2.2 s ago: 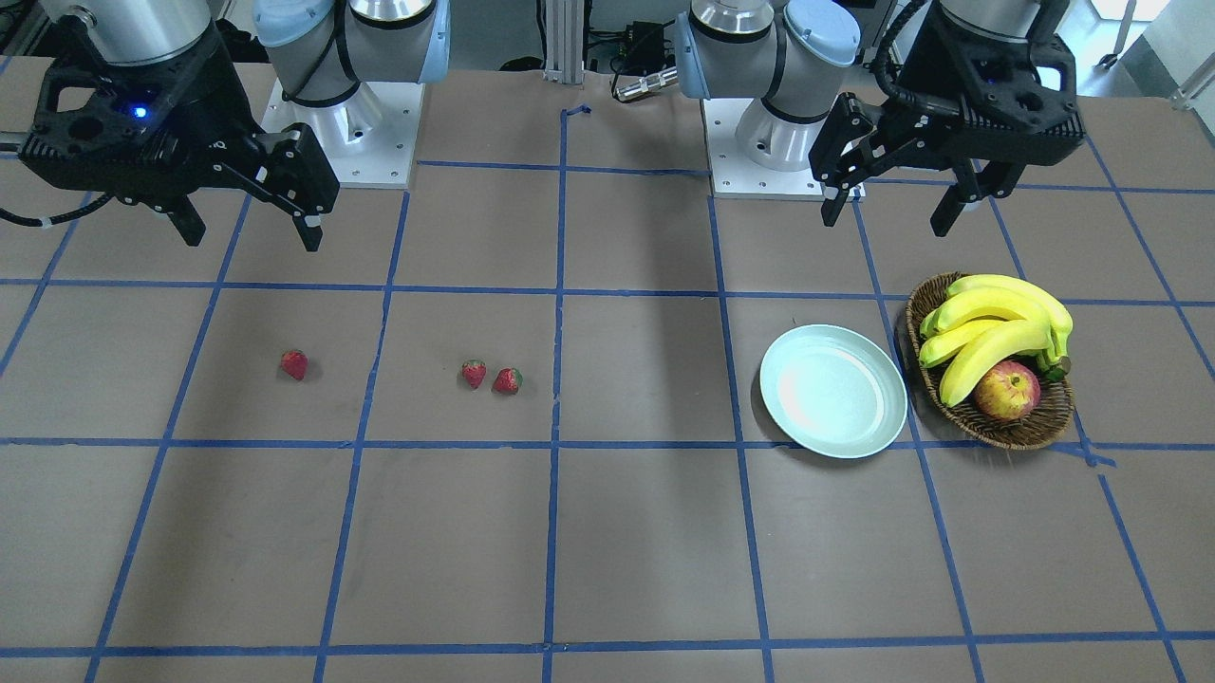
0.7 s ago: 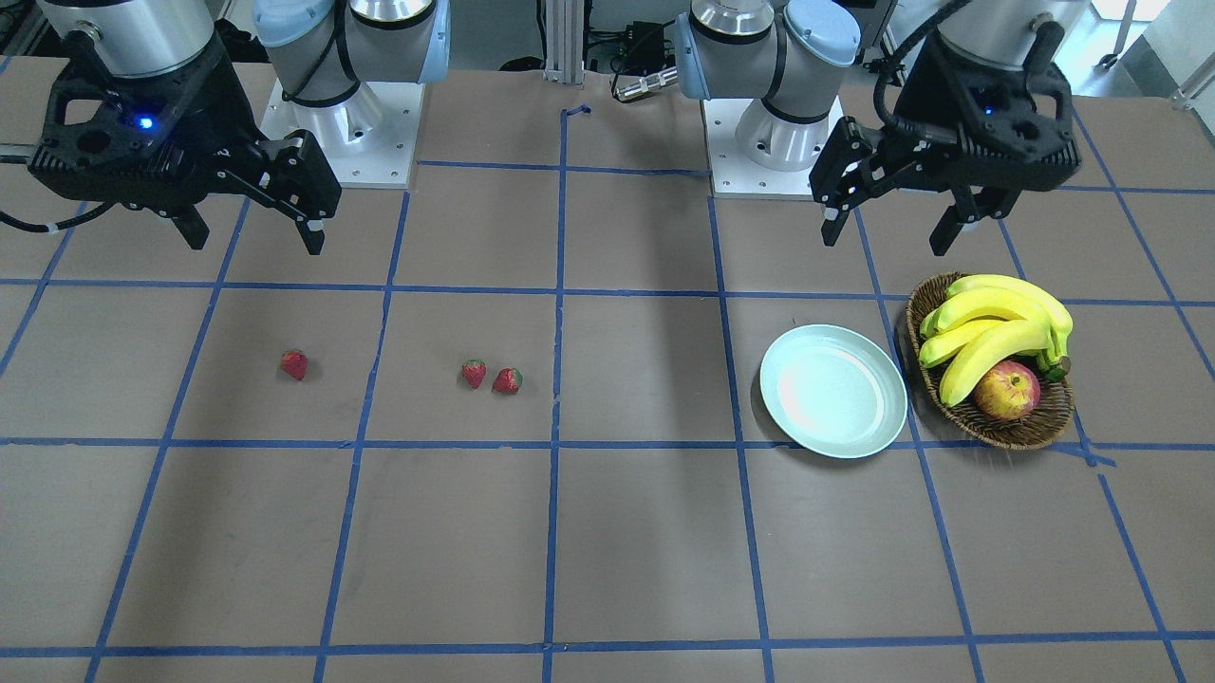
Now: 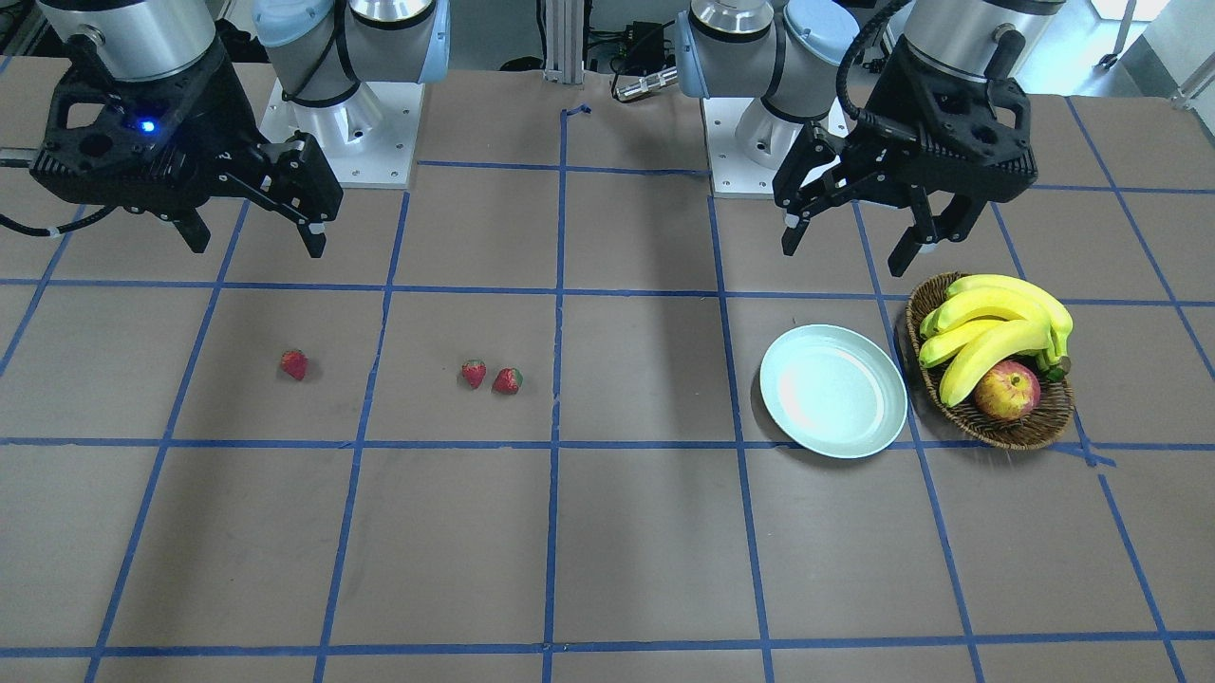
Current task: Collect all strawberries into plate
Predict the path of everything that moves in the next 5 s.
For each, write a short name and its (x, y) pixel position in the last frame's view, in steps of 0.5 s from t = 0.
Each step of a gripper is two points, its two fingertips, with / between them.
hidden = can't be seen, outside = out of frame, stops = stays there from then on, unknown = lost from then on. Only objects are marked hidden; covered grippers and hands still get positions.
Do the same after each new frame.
robot's left gripper: (887, 275)/(790, 257) (890, 271)/(793, 253) (891, 247)/(795, 231) (900, 247)/(804, 232) (906, 253)/(810, 241) (905, 249)/(809, 238) (907, 244)/(810, 232) (920, 206)/(819, 194) (912, 199)/(814, 188) (934, 216)/(834, 210) (911, 230)/(813, 219)
robot's right gripper: (316, 250)/(209, 246) (317, 252)/(210, 247) (317, 252)/(211, 247) (318, 250)/(212, 246) (318, 250)/(211, 246) (319, 249)/(213, 245) (320, 248)/(214, 244) (320, 248)/(215, 244) (322, 249)/(216, 244) (328, 262)/(228, 261) (356, 336)/(270, 332)

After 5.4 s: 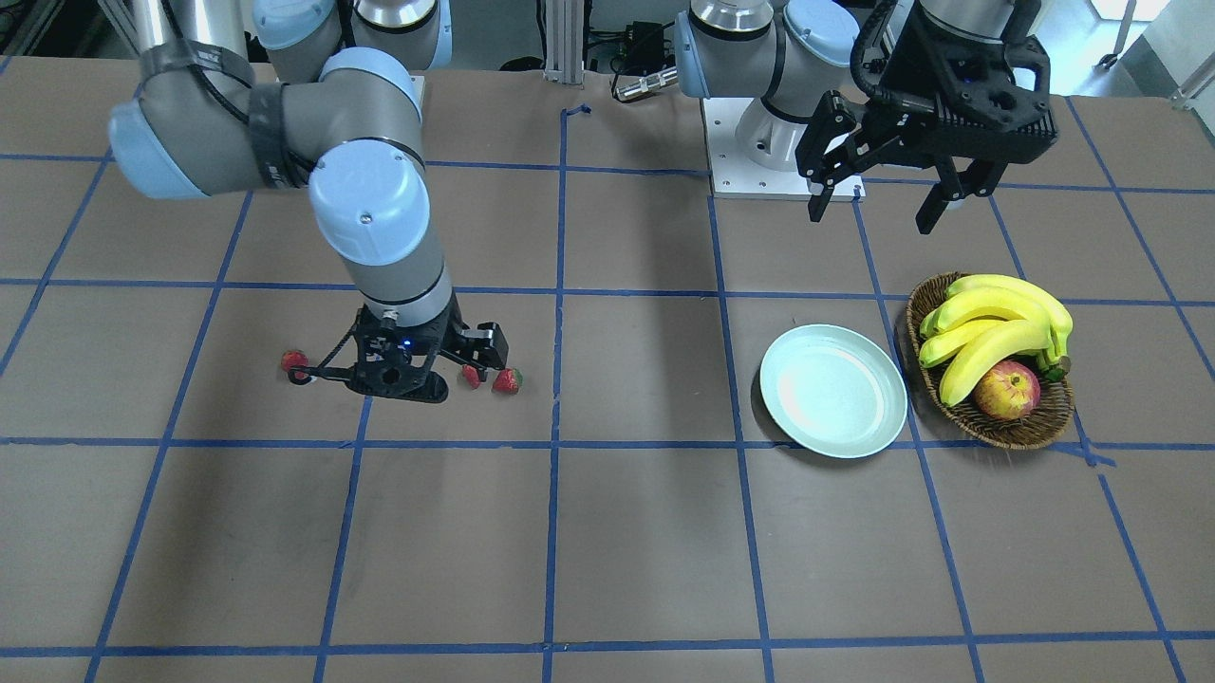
red strawberry: (507, 381) (507, 381) (510, 382) (514, 384) (525, 384) (594, 376) (631, 373) stops
robot's left gripper: (915, 232)/(817, 222) (916, 234)/(818, 224) (917, 234)/(819, 224) (917, 235)/(819, 224) (917, 234)/(820, 224) (920, 234)/(821, 223) (922, 235)/(824, 225) (924, 235)/(826, 224) (917, 247)/(827, 237) (913, 264)/(818, 252) (916, 265)/(822, 253)
robot's right gripper: (481, 372)/(406, 363) (539, 375)/(474, 361) (548, 383)/(488, 369) (538, 384)/(501, 376) (545, 384)/(522, 379) (635, 372)/(611, 371) (649, 365)/(624, 364) (623, 361)/(557, 361) (501, 364)/(439, 362) (491, 374)/(439, 372) (497, 377)/(476, 375)

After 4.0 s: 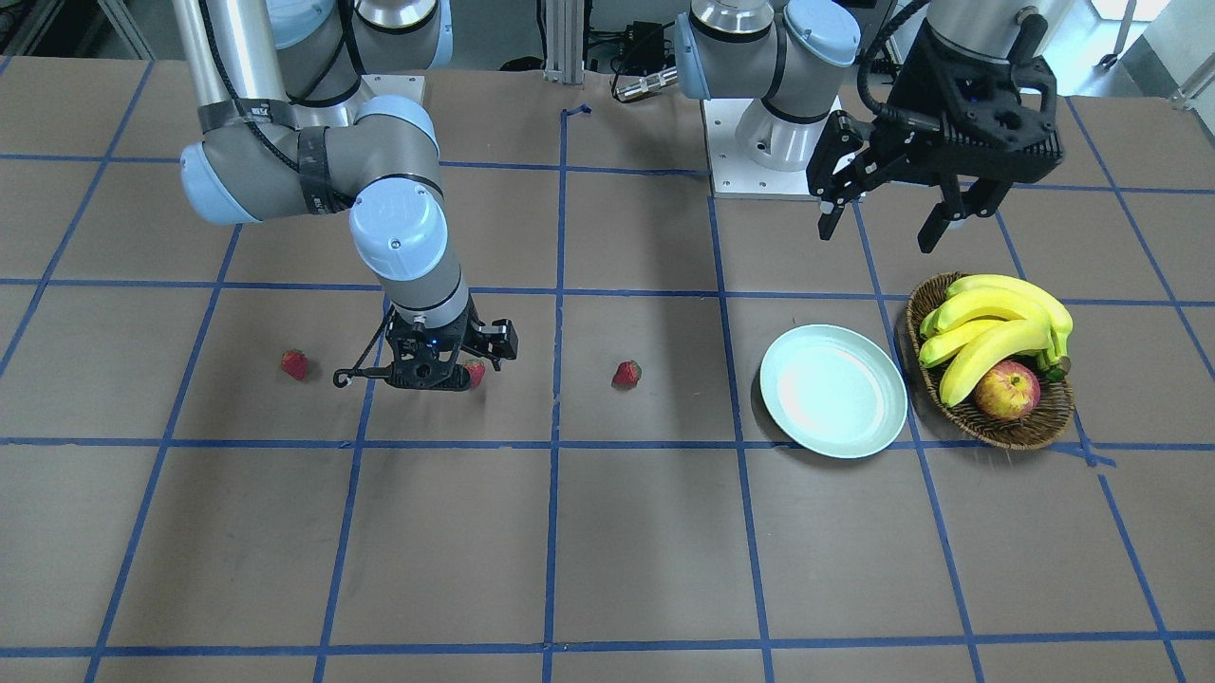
red strawberry: (473, 374) (471, 375) hidden hidden hidden hidden (589, 378) stops
red strawberry: (292, 362) (292, 362) (292, 362) (292, 362) (292, 362) (292, 362) (292, 362) (292, 362) (292, 362) (298, 370) (383, 376)
robot's left gripper: (916, 251)/(826, 240) (913, 265)/(818, 252) (916, 265)/(822, 253) (923, 269)/(825, 257) (941, 269)/(844, 260) (949, 270)/(852, 261) (939, 275)/(844, 266) (945, 264)/(847, 255) stops
robot's right gripper: (498, 364)/(437, 362) (490, 375)/(440, 373) (502, 376)/(481, 374) (592, 367)/(572, 365) (615, 368)/(587, 365) (553, 378)/(491, 374) (380, 373)/(313, 376) (307, 362)/(243, 369) (319, 363)/(263, 369) (308, 367)/(284, 370) (385, 380)/(361, 381)

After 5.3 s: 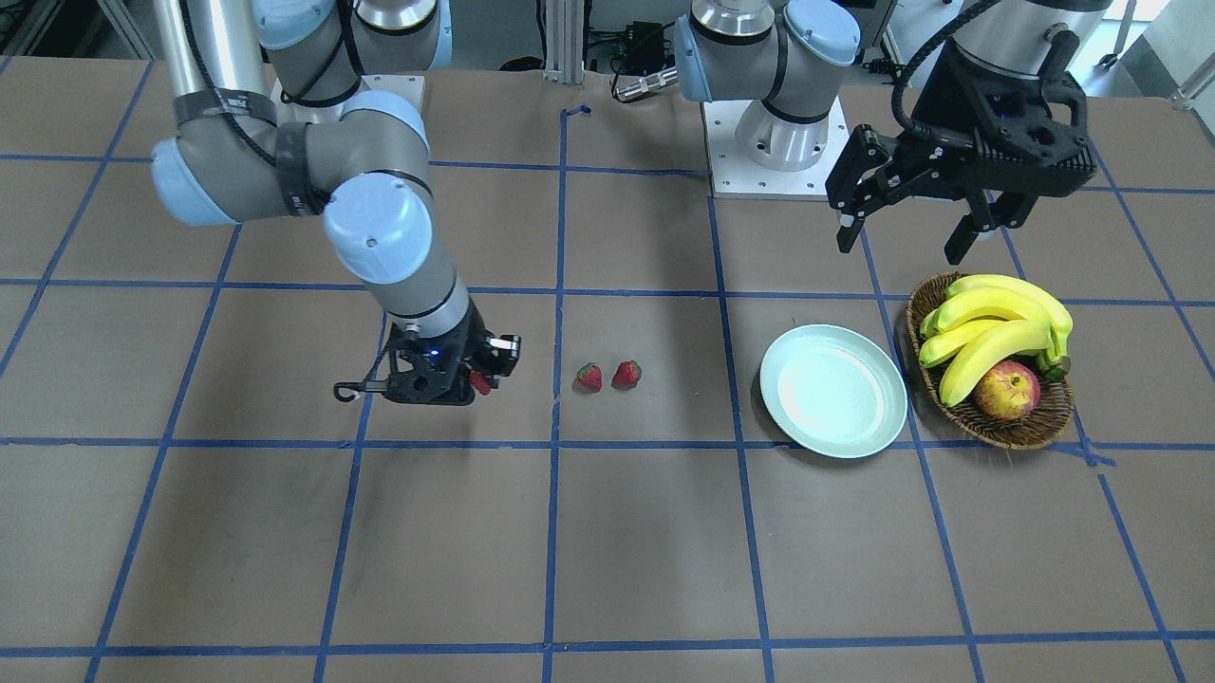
red strawberry: (478, 379) (550, 389) (619, 398) stops
robot's left gripper: (943, 262)/(845, 252) (944, 262)/(846, 252) (944, 262)/(846, 252) (943, 263)/(845, 253) (916, 294)/(821, 283) (786, 370)/(702, 363) (695, 410)/(622, 410) (676, 406)/(612, 411) (663, 406)/(610, 414) (651, 404)/(611, 409) (635, 398)/(607, 401)
robot's right gripper: (495, 381)/(471, 380) (613, 392)/(590, 391) (625, 390)/(596, 389) (612, 369)/(541, 368) (461, 309)/(370, 306) (365, 263)/(257, 258) (361, 246)/(254, 241) (353, 243)/(246, 236) (330, 248)/(223, 238) stops

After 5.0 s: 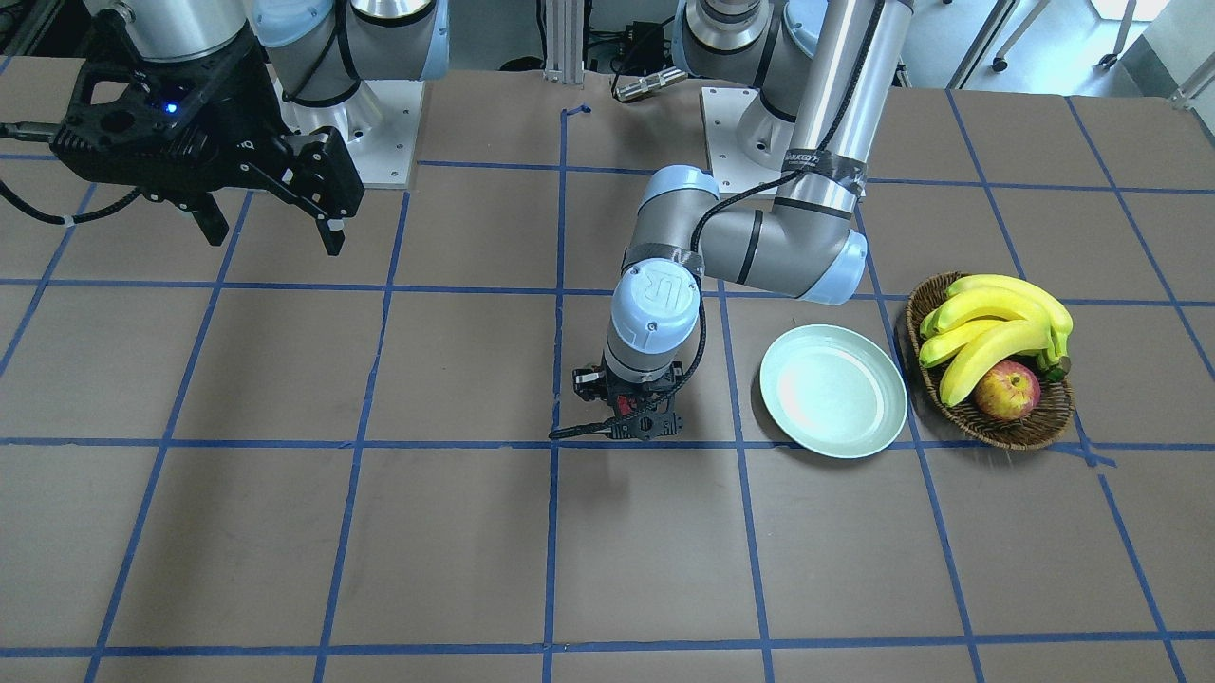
red strawberry: (626, 400) (628, 401) (705, 399) (791, 395) (845, 393) hidden hidden hidden (826, 360) stops
robot's left gripper: (635, 398)/(607, 401) (634, 403)/(612, 404) (718, 413)/(693, 414) (819, 405)/(794, 404) (850, 390)/(826, 388) (866, 389)/(813, 385) (830, 384)/(763, 383) (714, 371)/(650, 362) (670, 381)/(616, 356) (655, 382)/(606, 355) (642, 380)/(614, 362)

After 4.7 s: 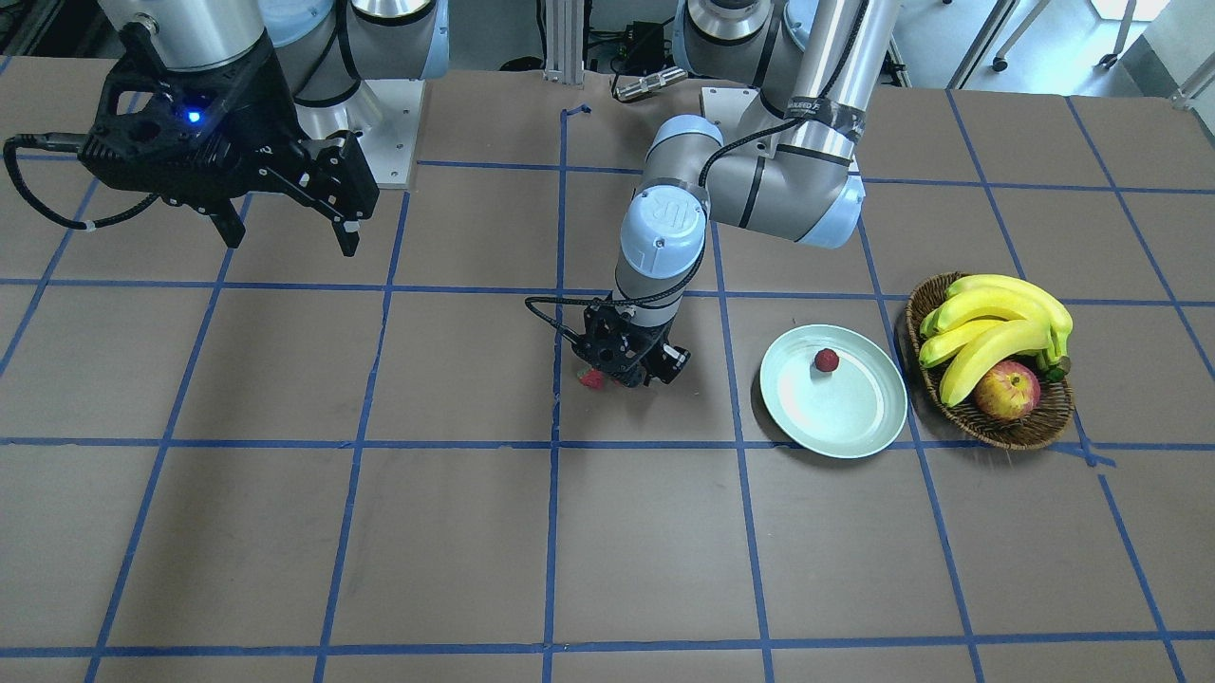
red strawberry: hidden hidden (652, 378) (725, 378) (797, 378) hidden hidden hidden (807, 381) stops
robot's left gripper: (650, 382)/(606, 355) (636, 378)/(618, 366) (676, 385)/(655, 373) (785, 387)/(761, 380) (821, 375)/(799, 369) (837, 384)/(779, 371) (752, 370)/(684, 372) (668, 349)/(608, 371) (631, 359)/(579, 392) (617, 364)/(572, 392) (601, 373)/(582, 383)

